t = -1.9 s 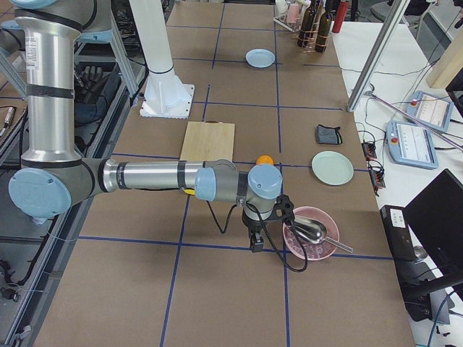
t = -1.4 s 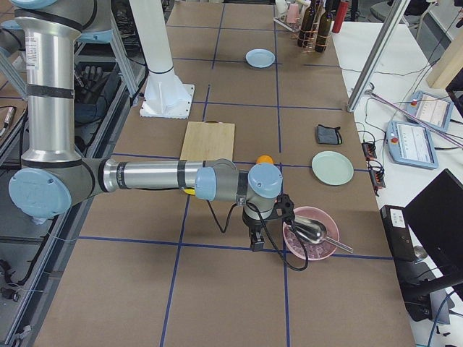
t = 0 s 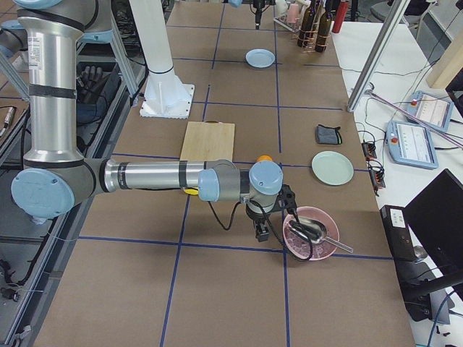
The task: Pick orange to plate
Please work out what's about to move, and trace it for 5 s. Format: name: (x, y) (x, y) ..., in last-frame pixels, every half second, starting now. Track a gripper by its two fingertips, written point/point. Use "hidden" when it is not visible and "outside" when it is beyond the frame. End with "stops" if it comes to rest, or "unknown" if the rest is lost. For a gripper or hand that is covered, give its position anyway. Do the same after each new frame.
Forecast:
light blue plate: (260, 58) (260, 58) (260, 58) (260, 59) (262, 63) (264, 75) (262, 93) (261, 101) stops
robot's left gripper: (258, 26)/(256, 30) (260, 40)/(259, 46) (260, 48)/(259, 53) (259, 52)/(259, 54) (260, 54)/(260, 54) (259, 73)/(259, 73) (258, 90)/(258, 90) (258, 93)/(258, 94) (257, 94)/(257, 94) (256, 93)/(257, 96) (256, 84)/(257, 88)
robot's right gripper: (252, 212)/(259, 236) (253, 207)/(262, 230) (253, 209)/(260, 232) (253, 210)/(260, 233) (253, 207)/(260, 230) (253, 204)/(260, 228) (255, 201)/(261, 224) (255, 202)/(261, 225) (255, 204)/(263, 226) (255, 203)/(263, 225) (260, 182)/(265, 203)

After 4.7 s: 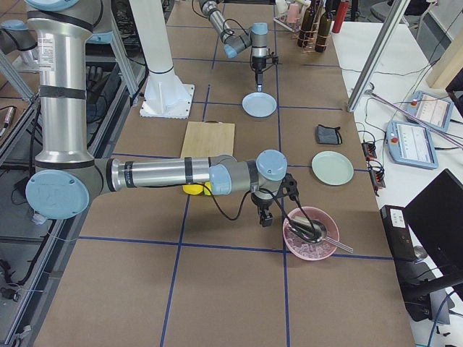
orange: hidden hidden hidden (265, 163) (265, 163) (265, 163) (265, 163) (265, 162) (265, 137) (264, 108) (263, 98)
robot's left gripper: (257, 90)/(258, 94) (254, 82)/(256, 86) (254, 81)/(255, 84) (254, 81)/(255, 85) (254, 81)/(255, 84) (254, 81)/(255, 84) (254, 81)/(255, 84) (254, 81)/(255, 84) (254, 79)/(255, 82) (252, 74)/(253, 77) (252, 73)/(253, 76)
robot's right gripper: (255, 199)/(262, 221) (262, 172)/(266, 191) (264, 155)/(266, 172) (264, 151)/(266, 167) (264, 153)/(266, 169) (265, 155)/(266, 171) (265, 156)/(267, 172) (267, 156)/(269, 169) (269, 134)/(269, 147) (267, 97)/(265, 109) (265, 96)/(263, 107)

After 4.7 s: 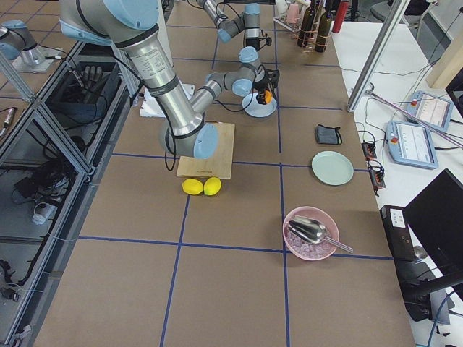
robot's left gripper: (252, 73)/(253, 76) (252, 73)/(253, 76) (252, 73)/(253, 76) (252, 73)/(253, 76) (255, 68)/(256, 70) (263, 47)/(260, 50) (271, 15)/(265, 21) outside outside stops
robot's right gripper: (267, 93)/(265, 105) (264, 99)/(261, 109) (263, 97)/(260, 109) (264, 92)/(261, 105) (266, 91)/(263, 106) (278, 120)/(279, 137) (281, 168)/(288, 187) (270, 194)/(276, 217) (265, 199)/(271, 223) stops

